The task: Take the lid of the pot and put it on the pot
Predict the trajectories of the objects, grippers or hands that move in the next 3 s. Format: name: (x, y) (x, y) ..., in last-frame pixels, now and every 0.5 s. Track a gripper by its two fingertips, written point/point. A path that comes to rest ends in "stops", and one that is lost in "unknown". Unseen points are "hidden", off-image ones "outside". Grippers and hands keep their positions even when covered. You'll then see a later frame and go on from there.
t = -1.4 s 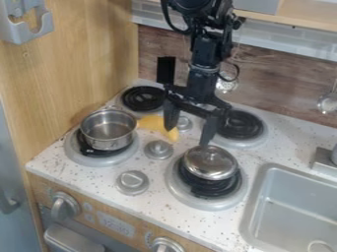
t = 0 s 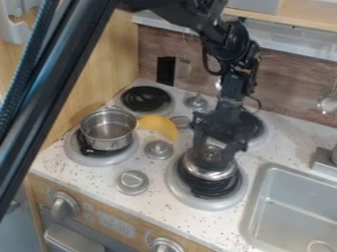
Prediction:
shiny steel pot lid: (210, 163) (209, 158) (205, 124) (149, 111) (109, 123) stops
black robot gripper: (195, 159)/(222, 168) (200, 157)/(211, 160) (200, 128)/(207, 131) (144, 115)/(152, 117) (103, 124)/(111, 126) (101, 123)/(111, 125) (97, 111)/(117, 116)

